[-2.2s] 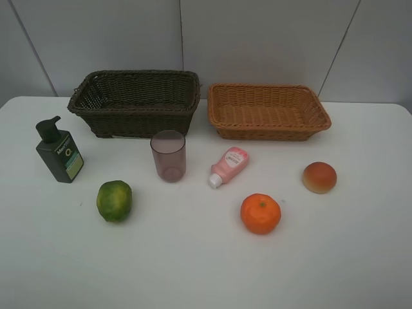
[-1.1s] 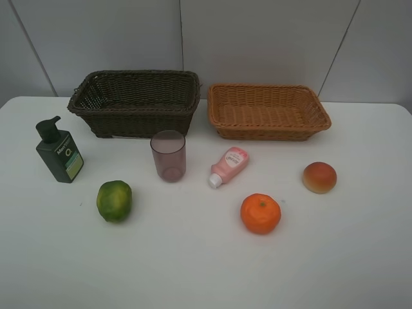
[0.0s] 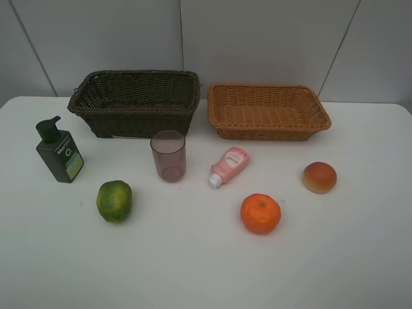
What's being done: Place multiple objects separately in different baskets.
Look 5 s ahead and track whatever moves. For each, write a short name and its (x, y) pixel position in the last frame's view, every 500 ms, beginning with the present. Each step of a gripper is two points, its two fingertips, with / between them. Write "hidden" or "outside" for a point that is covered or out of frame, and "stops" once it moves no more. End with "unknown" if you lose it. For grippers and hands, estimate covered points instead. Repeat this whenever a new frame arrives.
black robot gripper: outside outside outside outside outside (284, 185)/(336, 181) (248, 202)/(298, 201) (237, 208)/(287, 209) (235, 216)/(285, 217) (238, 222)/(284, 222) (244, 224)/(286, 224)

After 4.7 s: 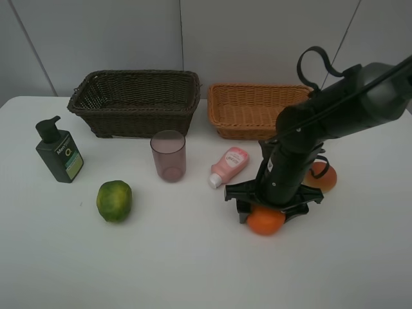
orange: (265, 216) (268, 218) (275, 204) (277, 172) (275, 130) (271, 105) (263, 109) (257, 112) (252, 110) (251, 109) hidden
black robot gripper: (242, 223)/(284, 222) (245, 225)/(287, 225) (251, 214)/(294, 207) (253, 183)/(295, 173) (253, 140)/(292, 130) (250, 112)/(286, 104) (244, 113)/(276, 108) (241, 113)/(272, 110) (243, 104)/(279, 100) (236, 116)/(277, 116) (226, 144)/(271, 142)

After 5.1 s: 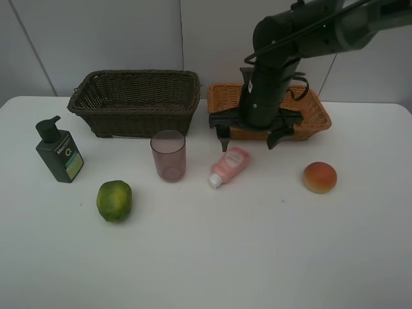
red-yellow peach: (320, 177) (320, 177) (320, 177) (320, 177) (321, 177) (323, 179) (314, 160) (305, 140) (297, 121) (291, 102) (287, 87)
black robot gripper: (224, 151)/(270, 149) (275, 154)/(321, 149) (306, 161)/(354, 163) (301, 170)/(346, 172) (300, 181)/(342, 183) (305, 184)/(339, 183) (296, 166)/(331, 163) (287, 147)/(322, 142) (278, 128)/(314, 121) (275, 108)/(307, 103) (272, 92)/(301, 89)

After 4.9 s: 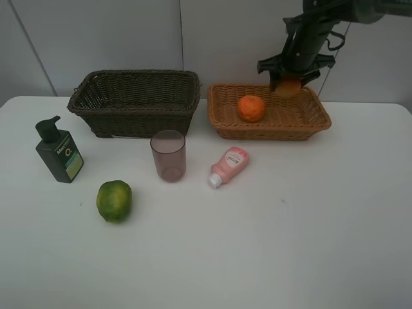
red-yellow peach: (287, 86) (286, 96) (280, 106) (281, 111) stops
black robot gripper: (272, 91)/(301, 87) (271, 99)/(301, 96) (266, 102)/(303, 100) (265, 97)/(306, 93) (264, 99)/(308, 94) (247, 115)/(294, 104) (203, 133)/(251, 118) (170, 154)/(221, 134) (181, 155)/(232, 146) (204, 147)/(251, 158) (209, 154)/(252, 169)

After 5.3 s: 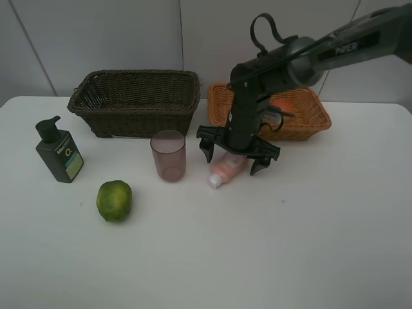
pink bottle with white cap: (229, 166) (231, 168) (233, 169) (237, 171) (227, 144) (214, 109) (188, 76) (153, 53) (145, 66) (137, 85) (131, 100)
black robot gripper: (209, 162)/(251, 174) (216, 166)/(248, 176) (219, 168)/(247, 175) (224, 171)/(250, 176) (214, 146)/(239, 145) (201, 113)/(225, 108) (176, 81)/(199, 73) (144, 62)/(164, 56) (141, 72)/(158, 70) (138, 80)/(153, 84) (141, 86)/(157, 91)

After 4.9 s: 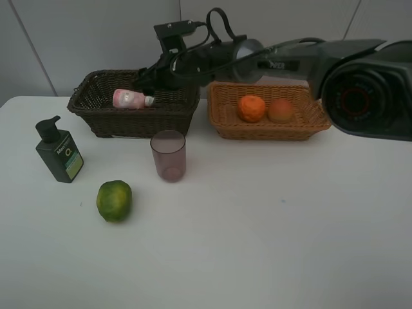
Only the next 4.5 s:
black robot gripper: (136, 87)/(150, 95) (156, 82)/(178, 77) (219, 90)/(260, 85) (320, 97)/(363, 99) (395, 91)/(411, 94) outside outside outside outside outside

